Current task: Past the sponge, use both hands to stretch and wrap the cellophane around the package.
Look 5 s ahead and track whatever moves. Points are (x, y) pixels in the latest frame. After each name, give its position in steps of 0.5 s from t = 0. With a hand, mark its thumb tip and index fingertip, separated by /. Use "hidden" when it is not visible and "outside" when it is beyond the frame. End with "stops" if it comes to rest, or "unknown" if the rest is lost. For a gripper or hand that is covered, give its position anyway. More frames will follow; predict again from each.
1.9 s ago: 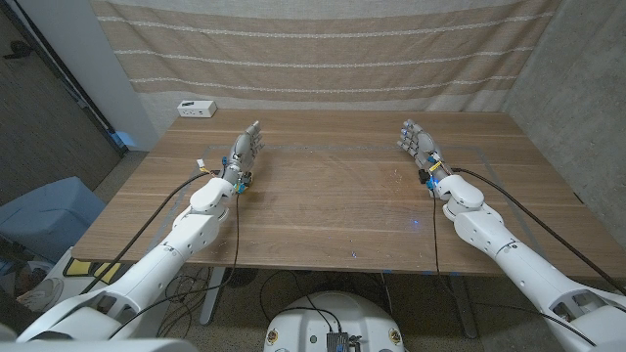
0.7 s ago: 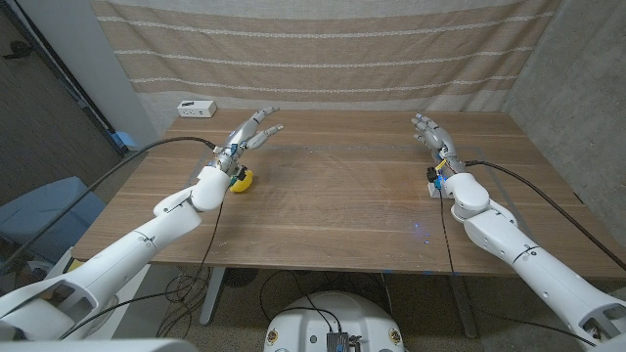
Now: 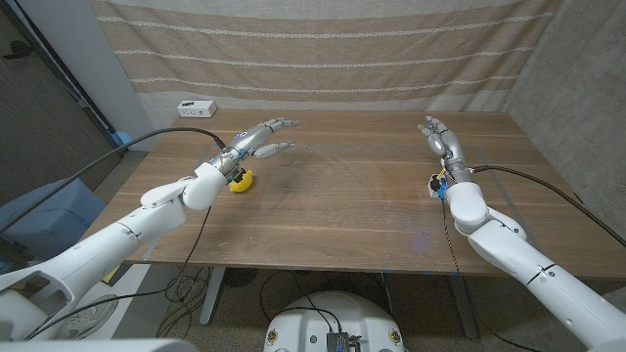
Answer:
small white box: (439, 186) (439, 186) (439, 186) (439, 186) (439, 186) (439, 186) (439, 186) (438, 184) (434, 181) (430, 177) (419, 172)
left robot hand: (295, 144)/(298, 122) (299, 158)/(305, 140) (300, 167)/(311, 152) (298, 172)/(306, 157) (298, 174)/(304, 163) (299, 179)/(305, 169) (298, 183)/(304, 175) (297, 186)/(303, 179) stops
right robot hand: (419, 125)/(427, 117) (425, 135)/(437, 123) (427, 144)/(445, 131) (429, 154)/(450, 142) (430, 163)/(454, 152) (427, 170)/(452, 161) (424, 176)/(448, 167) (422, 179)/(442, 169) (421, 178)/(437, 168) (419, 177)/(432, 166) (410, 172)/(421, 159)

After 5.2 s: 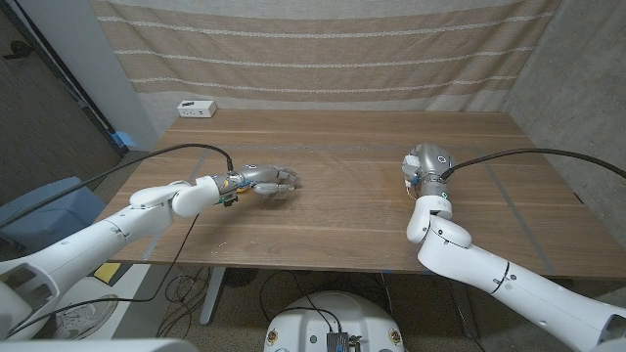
small white box: (413, 170) (388, 171) (368, 175) (350, 178) (339, 183) (333, 188) stops
left robot hand: (294, 188)/(300, 182) (295, 194)/(300, 191) stops
right robot hand: (404, 169)/(415, 154) (379, 166)/(388, 153) (359, 172)/(365, 157) (341, 174)/(345, 161) (331, 179)/(333, 168) (325, 186)/(324, 176) (327, 192)/(324, 182) (337, 194)/(322, 180) (334, 194)/(325, 173) (330, 176)/(332, 160) (350, 163)/(354, 147)

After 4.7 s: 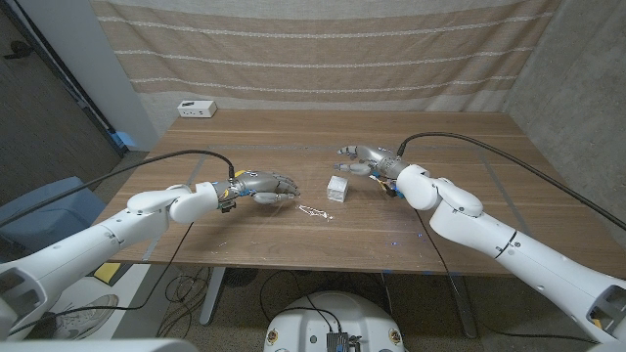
right robot hand: (335, 167)/(337, 152) (360, 160)/(365, 144) (380, 162)/(392, 145) (390, 172)/(404, 159) (398, 180)/(414, 171) (402, 182)/(417, 174) (403, 181)/(416, 173) (403, 180)/(412, 173) (402, 181)/(406, 173) (401, 183)/(399, 176) (379, 183)/(376, 176)

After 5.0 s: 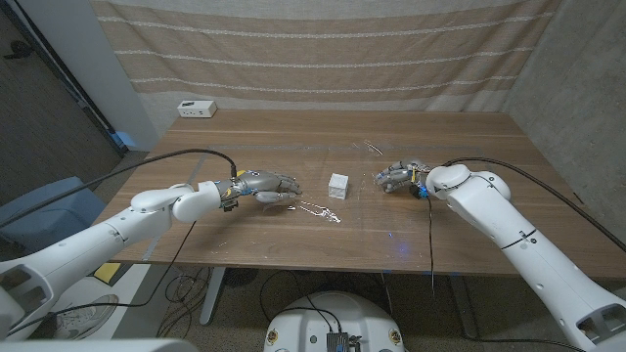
clear cellophane sheet: (345, 191) (338, 189) (334, 189) (331, 189) (327, 190) (322, 191) (320, 193) (317, 195) stops
left robot hand: (295, 196)/(302, 193) (295, 196)/(302, 193) (295, 196)/(301, 193) (295, 196)/(301, 193) (295, 197)/(300, 194) (292, 195)/(297, 191) (282, 179)/(287, 172) (271, 163)/(276, 152) (265, 147)/(271, 134) (279, 139)/(286, 128) (295, 169)/(300, 159)
right robot hand: (379, 183)/(376, 176) (360, 178)/(357, 166) (355, 170)/(351, 156) (347, 165)/(341, 148) (336, 171)/(329, 149) (327, 178)/(320, 151) (327, 181)/(321, 156) (327, 183)/(321, 161) (329, 184)/(323, 163) (339, 179)/(333, 157) (350, 181)/(343, 161)

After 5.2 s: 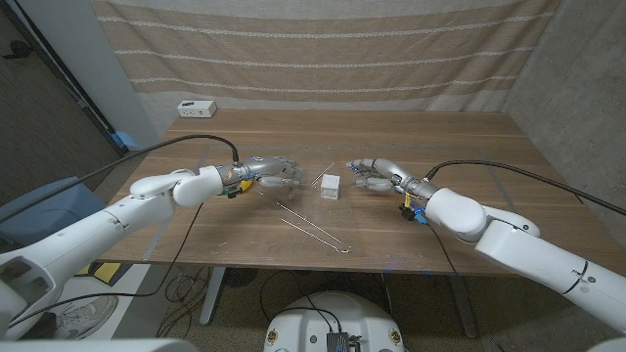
left robot hand: (299, 183)/(303, 172) (299, 192)/(306, 186) (298, 190)/(306, 184) (296, 185)/(304, 181) (294, 181)/(302, 178) (291, 177)/(299, 175) (292, 177)/(298, 172) (293, 176)/(298, 172) (295, 174)/(298, 171) (299, 166)/(303, 157) (301, 166)/(309, 156)
right robot hand: (353, 184)/(346, 164) (368, 208)/(351, 179) (379, 229)/(361, 195) (370, 236)/(355, 200) (362, 242)/(349, 205) (354, 249)/(343, 210) (343, 254)/(339, 209) (340, 249)/(337, 230) (345, 237)/(333, 225) (347, 230)/(353, 214) (350, 234)/(369, 221)

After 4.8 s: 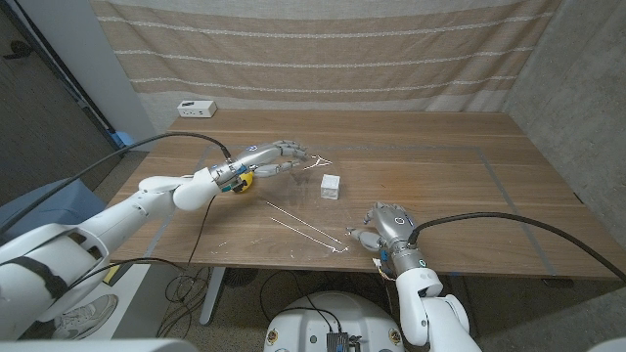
small white box: (331, 187) (331, 187) (331, 187) (330, 187) (329, 187) (328, 187) (328, 182) (327, 178) (325, 176) (324, 172) (322, 170)
clear cellophane sheet: (315, 197) (315, 197) (314, 196) (313, 196) (311, 196) (309, 196) (308, 192) (308, 187) (309, 177) (307, 169) (304, 162)
left robot hand: (300, 162)/(309, 154) (302, 172)/(310, 160) stops
right robot hand: (347, 231)/(365, 217) (355, 239)/(375, 226) (358, 236)/(373, 226) (354, 233)/(365, 223) (350, 229)/(356, 220) (345, 226)/(347, 216) (345, 208)/(343, 201) (345, 191)/(341, 185) (344, 176)/(342, 167) (335, 157)/(333, 149) (322, 142)/(322, 135)

